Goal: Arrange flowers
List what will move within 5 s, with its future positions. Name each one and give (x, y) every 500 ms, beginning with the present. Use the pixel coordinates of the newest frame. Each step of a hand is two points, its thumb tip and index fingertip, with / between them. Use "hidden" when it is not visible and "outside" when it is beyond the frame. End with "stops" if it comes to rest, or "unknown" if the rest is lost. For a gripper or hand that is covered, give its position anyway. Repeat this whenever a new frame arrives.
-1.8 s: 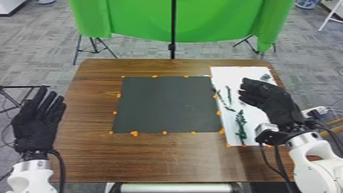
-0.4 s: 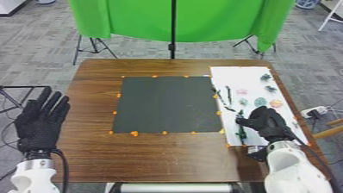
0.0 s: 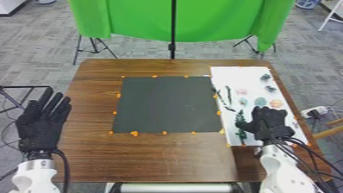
dark green leafy sprig: (241, 127) (241, 127) (242, 127) (232, 120) (195, 108) (151, 113) (138, 121) stops
left black-gloved robot hand: (33, 101)/(50, 89) (35, 102)/(52, 90) (32, 103)/(50, 91) (24, 105)/(43, 92) (25, 105)/(44, 92) (37, 100)/(55, 88) (42, 94)/(60, 82) (36, 95)/(56, 83) (25, 101)/(48, 88) (24, 108)/(45, 95) (26, 108)/(45, 95)
right black-gloved robot hand: (236, 124)/(252, 113) (237, 127)/(244, 115) (239, 129)/(243, 117) (231, 120)/(237, 110) (196, 105)/(201, 97) (152, 105)/(157, 97) (138, 116)/(142, 106) (136, 115)/(145, 103) (173, 105)/(186, 93) (250, 96)/(266, 87) (286, 118)/(302, 107)

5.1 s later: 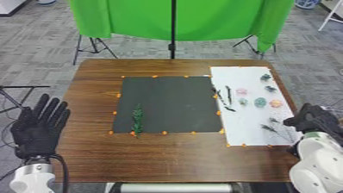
branched sprig with olive buds: (281, 130) (284, 129) (280, 123) (228, 96) (176, 99) (171, 121) (171, 121) (171, 121) (170, 122) (164, 122) (161, 122)
left black-gloved robot hand: (26, 108)/(46, 95) (28, 108)/(47, 95) (27, 108)/(46, 96) (27, 108)/(47, 96) (33, 102)/(53, 91) (38, 100)/(58, 90) (31, 102)/(52, 92) (32, 105)/(52, 93) (35, 103)/(56, 92) (39, 102)/(58, 92) (40, 103)/(59, 93)
right black-gloved robot hand: (284, 123)/(300, 112) (283, 132)/(290, 126) (278, 125)/(286, 118) (229, 100)/(234, 92) (177, 100)/(181, 91) (167, 116)/(174, 104) (165, 112)/(177, 94) (185, 124)/(187, 109) (176, 126)/(178, 111) (169, 126)/(174, 113) (179, 120)/(185, 108)

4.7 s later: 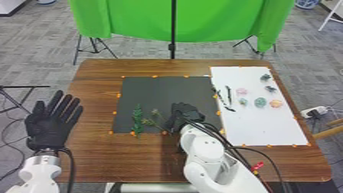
dark forked twig: (225, 99) (225, 99) (225, 99) (224, 99) (221, 101) (208, 111) (196, 120) (193, 122) stops
left black-gloved robot hand: (40, 102)/(59, 92) (39, 104)/(59, 93) (39, 106)/(58, 95) (40, 106)/(60, 95) (41, 106)/(61, 95) (43, 107)/(63, 96) (47, 107)/(66, 97) stops
right black-gloved robot hand: (167, 127)/(173, 114) (188, 116)/(193, 105) (209, 105)/(214, 96) (221, 99)/(225, 90) (221, 100)/(224, 91) (212, 105)/(218, 98) (197, 116)/(204, 109) (194, 116)/(204, 109) (201, 118)/(213, 110) (211, 128)/(218, 116) (201, 131)/(209, 118)

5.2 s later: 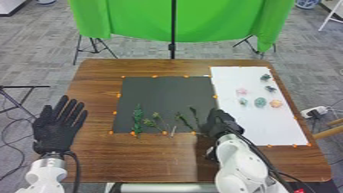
small light blue flower: (243, 102) hidden hidden hidden hidden hidden hidden hidden (136, 113) (135, 113) hidden
left black-gloved robot hand: (47, 106)/(65, 96) (46, 107)/(64, 96) (47, 107)/(66, 96) (41, 107)/(60, 97) (35, 108)/(54, 97) (38, 104)/(57, 93) (41, 100)/(59, 90) (42, 100)/(60, 90) (48, 101)/(65, 91) (49, 103)/(67, 93) (51, 102)/(69, 93)
right black-gloved robot hand: (202, 129)/(209, 117) (238, 99)/(249, 90) (238, 101)/(246, 91) (217, 95)/(222, 85) (192, 88)/(195, 78) (154, 99)/(154, 89) (124, 108)/(122, 99) (127, 110)/(124, 99) (134, 111)/(132, 102) (134, 112)/(131, 101) (133, 112)/(129, 101)

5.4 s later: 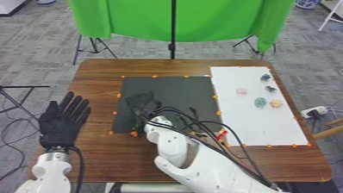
left black-gloved robot hand: (53, 102)/(71, 93) (54, 102)/(71, 93) (54, 102)/(71, 92) (55, 100)/(73, 91) (52, 102)/(70, 93) (48, 104)/(66, 94) (43, 107)/(61, 96) (42, 108)/(60, 98) (42, 109)/(60, 99) (43, 106)/(61, 95) (45, 100)/(63, 90)
right black-gloved robot hand: (133, 113)/(128, 101) (133, 113)/(128, 101) (118, 117)/(113, 106) (126, 117)/(120, 106) (131, 111)/(131, 95) (169, 107)/(173, 91) (227, 103)/(235, 90) (251, 106)/(258, 95) (241, 103)/(245, 93) (203, 99)/(205, 88) (151, 100)/(150, 88)

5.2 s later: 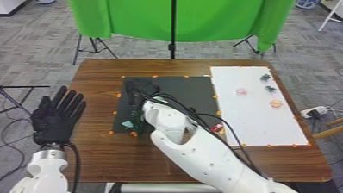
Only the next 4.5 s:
left black-gloved robot hand: (46, 98)/(64, 87) (46, 94)/(65, 83) (46, 95)/(64, 84) (44, 99)/(62, 89) (41, 106)/(59, 95) (41, 107)/(59, 95) (41, 107)/(59, 95) (38, 107)/(56, 96) (40, 107)/(58, 96) (43, 105)/(61, 94)
right black-gloved robot hand: (130, 100)/(128, 88) (128, 104)/(126, 92) (129, 103)/(130, 88) (172, 98)/(176, 83) (244, 90)/(250, 80) (267, 100)/(276, 91) (269, 106)/(276, 98) (241, 101)/(245, 92) (181, 98)/(180, 87) (145, 105)/(142, 94)

